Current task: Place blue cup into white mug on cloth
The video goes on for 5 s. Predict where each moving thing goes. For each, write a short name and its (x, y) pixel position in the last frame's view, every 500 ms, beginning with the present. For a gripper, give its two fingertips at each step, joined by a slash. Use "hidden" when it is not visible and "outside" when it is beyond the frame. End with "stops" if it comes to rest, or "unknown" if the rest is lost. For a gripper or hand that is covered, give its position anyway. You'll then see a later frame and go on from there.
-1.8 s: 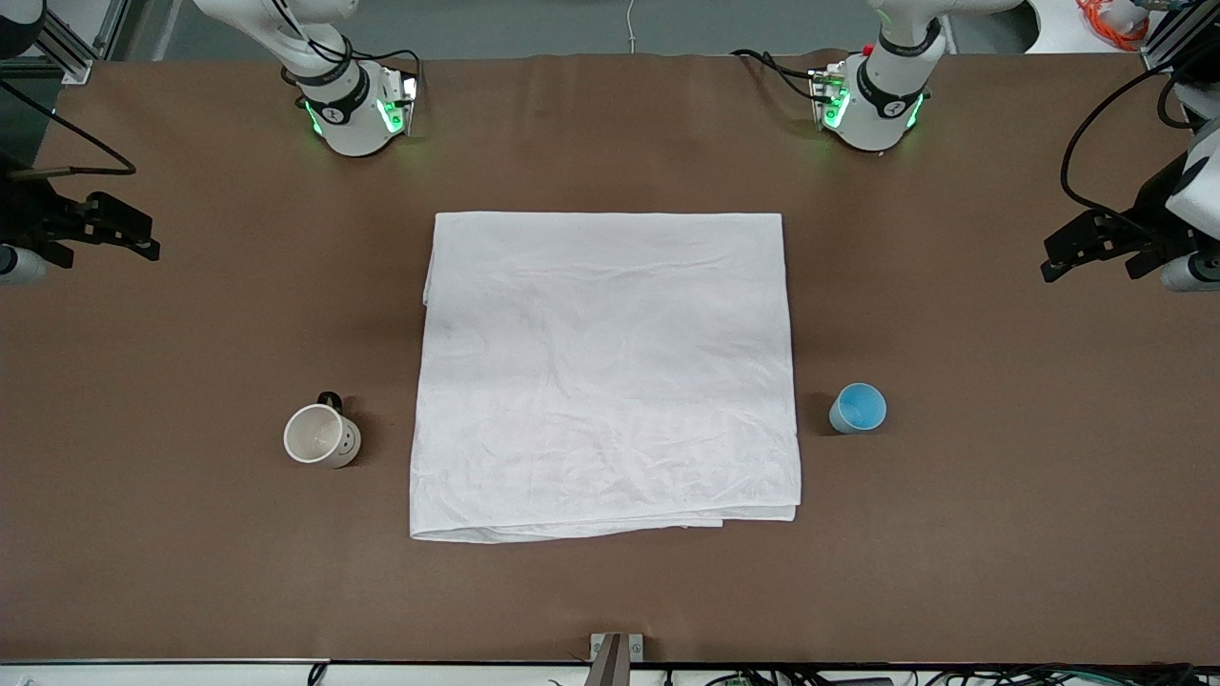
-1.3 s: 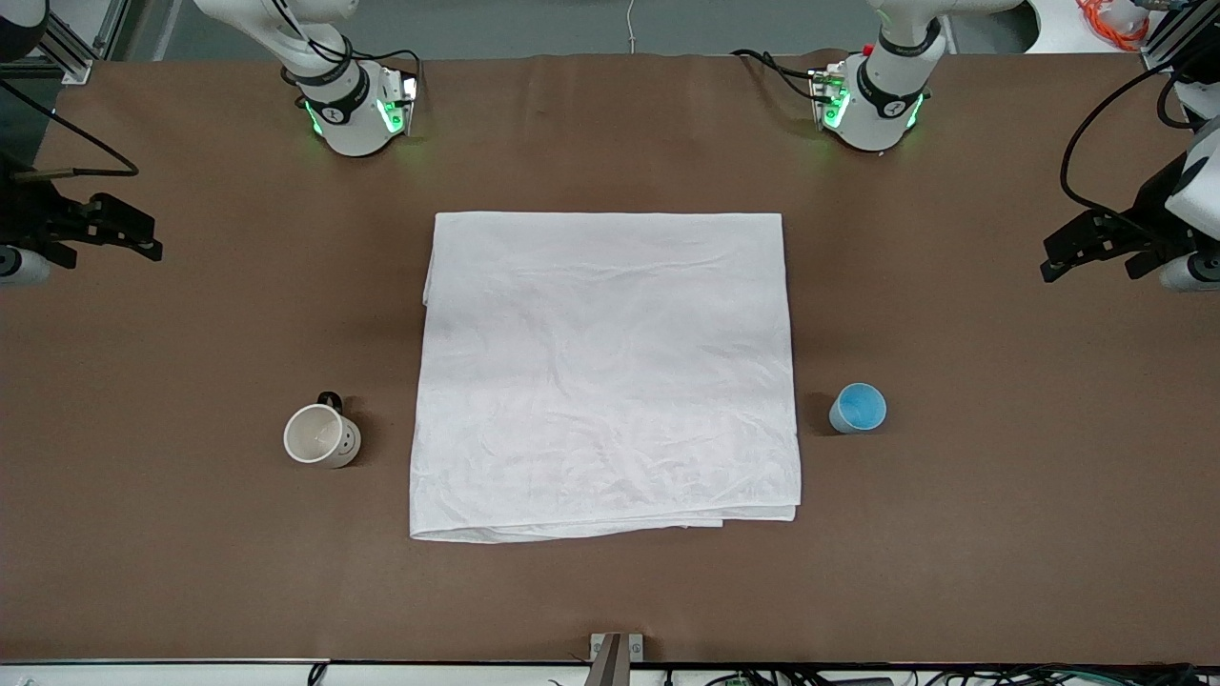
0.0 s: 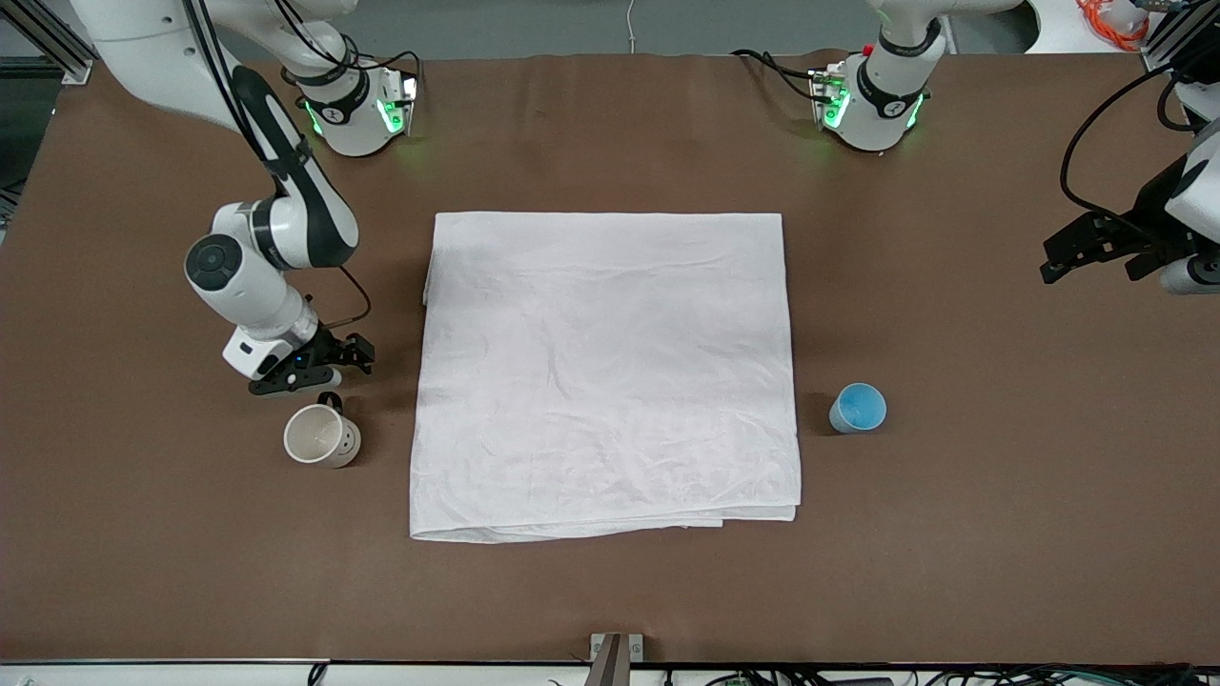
white mug: (322, 434) (322, 434) (322, 434) (320, 434) (318, 434) (446, 383) (576, 350) (606, 359) stops
robot's left gripper: (1048, 277)/(1126, 273) (1046, 276)/(1124, 273) (1042, 276)/(1121, 273) (1015, 282)/(1092, 282) (955, 314)/(1025, 319) (875, 375)/(937, 383) (832, 397)/(888, 404) (815, 405)/(866, 411) (809, 407)/(847, 412) (825, 411)/(829, 411) (820, 411)/(822, 411)
robot's right gripper: (314, 379)/(364, 369) (314, 403)/(364, 395) (307, 407)/(352, 402) (325, 410)/(336, 409) (327, 405)/(332, 405) (440, 354)/(445, 354) (599, 309)/(604, 309) (610, 334)/(618, 334) (589, 328)/(633, 328) (519, 274)/(580, 276) (313, 253)/(383, 256)

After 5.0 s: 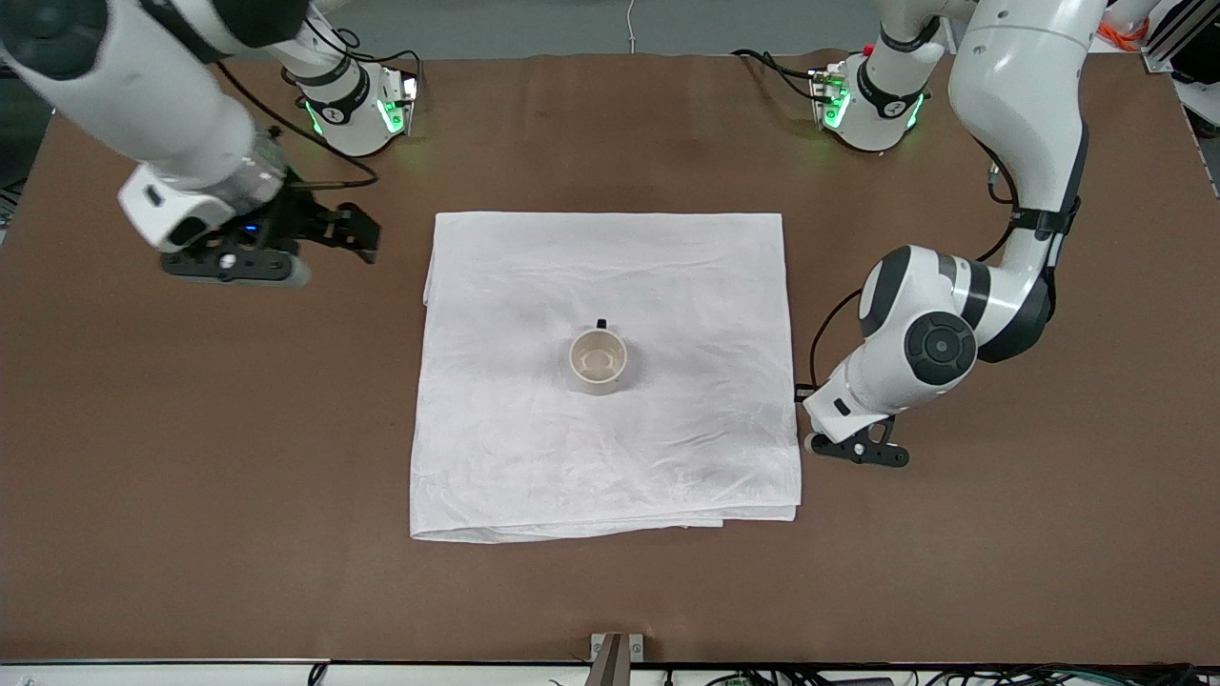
blue cup: hidden hidden (672, 363) (625, 352) (608, 348) (603, 347) (604, 349) (602, 353) stops
robot's left gripper: (819, 410)/(821, 411) (739, 392)/(742, 393) (642, 350)/(644, 351) (597, 343)/(599, 344) (584, 333)/(586, 335) (586, 335)/(588, 336) (585, 332)/(587, 334) (589, 336)/(593, 340) (575, 331)/(601, 352) (685, 358)/(741, 383) (836, 359)/(913, 376)
robot's right gripper: (300, 253)/(371, 256) (174, 253)/(247, 256) (137, 253)/(211, 258) (102, 252)/(179, 259) (38, 250)/(123, 249) (42, 249)/(127, 246) (60, 250)/(144, 244) stops

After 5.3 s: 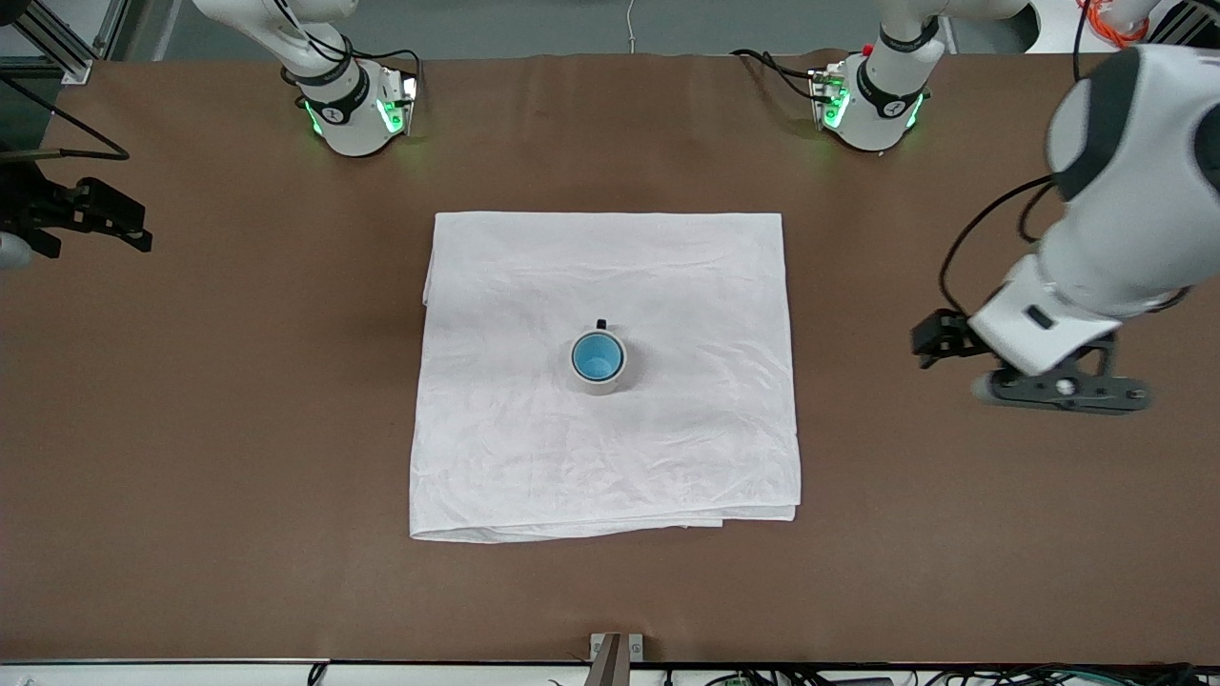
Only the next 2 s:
robot's left gripper: (927, 361)/(1008, 367) (1083, 345)/(1168, 339) (1088, 328)/(1170, 325) (1069, 300)/(1149, 298) (1060, 292)/(1140, 291)

